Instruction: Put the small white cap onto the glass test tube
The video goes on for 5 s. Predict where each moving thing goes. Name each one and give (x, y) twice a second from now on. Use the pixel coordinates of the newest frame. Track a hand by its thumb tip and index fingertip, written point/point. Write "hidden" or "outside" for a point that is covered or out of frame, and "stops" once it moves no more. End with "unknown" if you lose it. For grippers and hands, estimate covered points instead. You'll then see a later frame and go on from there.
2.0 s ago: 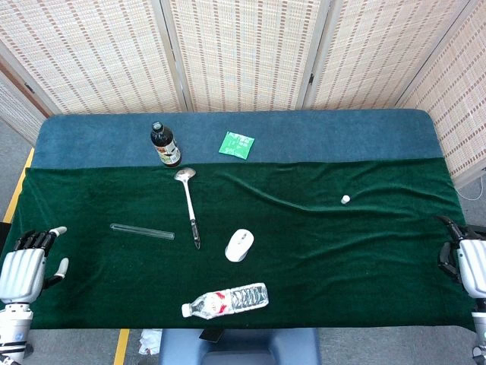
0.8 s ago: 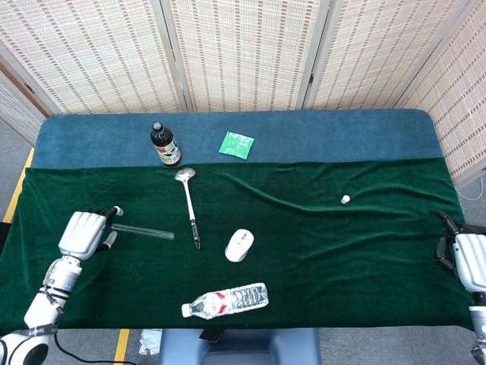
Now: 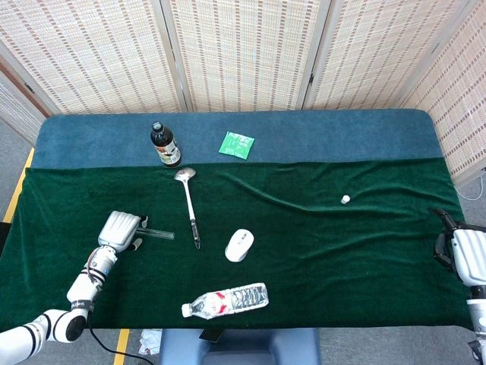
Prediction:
glass test tube: (143, 231) (143, 231) (143, 233) (145, 233) (141, 239) (141, 243) (141, 243) stops
left robot hand: (141, 240)/(144, 225) (140, 236)/(142, 227) (141, 236)/(142, 228) (143, 238)/(144, 229) (139, 243)/(140, 234) (139, 247)/(141, 238) (139, 248)/(141, 239) stops
right robot hand: (442, 235)/(430, 209) (443, 235)/(433, 208) (443, 235)/(433, 208) (418, 217)/(408, 193) (380, 198)/(372, 180) (362, 193)/(355, 178) (341, 205)/(352, 179) (342, 196)/(354, 181) (357, 196)/(352, 184) (352, 198)/(347, 185) (349, 202)/(345, 190)

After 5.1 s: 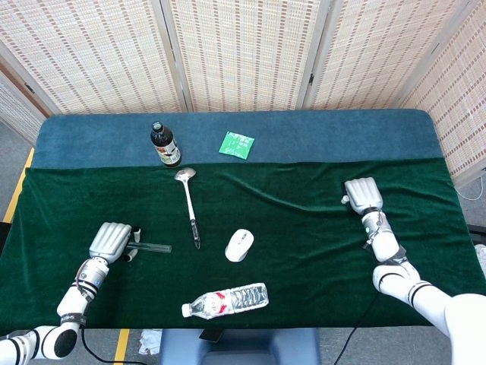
glass test tube: (138, 246) (137, 246) (138, 245) (155, 241) (181, 242) (194, 245) (197, 247) stops
small white cap: (345, 199) (345, 199) (343, 199) (320, 201) (280, 216) (252, 232) (244, 240) (237, 242) (233, 243) (229, 244) (227, 245)
left robot hand: (136, 250)/(137, 241) (136, 250)/(137, 241) (136, 250)/(138, 241) (153, 246)/(155, 236) (181, 247)/(183, 237) (195, 251)/(197, 240) (199, 252)/(200, 242) stops
right robot hand: (348, 202)/(345, 191) (347, 203)/(345, 193) (345, 203)/(342, 193) (324, 205)/(319, 193) (284, 221)/(278, 207) (255, 238)/(248, 225) (246, 246)/(237, 233) (241, 246)/(232, 234) (237, 248)/(229, 236) (235, 248)/(226, 237) (233, 249)/(224, 237)

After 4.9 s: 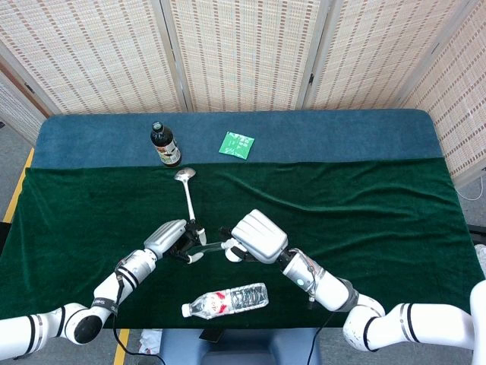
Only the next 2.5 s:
glass test tube: (200, 249) (198, 249) (195, 246) (169, 240) (149, 239) (146, 233)
small white cap: (227, 245) (228, 246) (226, 247) (200, 240) (180, 239) (177, 232)
left robot hand: (202, 254)/(204, 243) (201, 253)/(203, 243) (193, 251)/(194, 241) (166, 244)/(166, 235) (145, 245)/(147, 235) (138, 241)/(144, 229)
right robot hand: (233, 249)/(223, 237) (234, 249)/(225, 237) (241, 252)/(221, 221) (280, 232)/(261, 190) (327, 225)/(321, 179) (341, 227)/(337, 179)

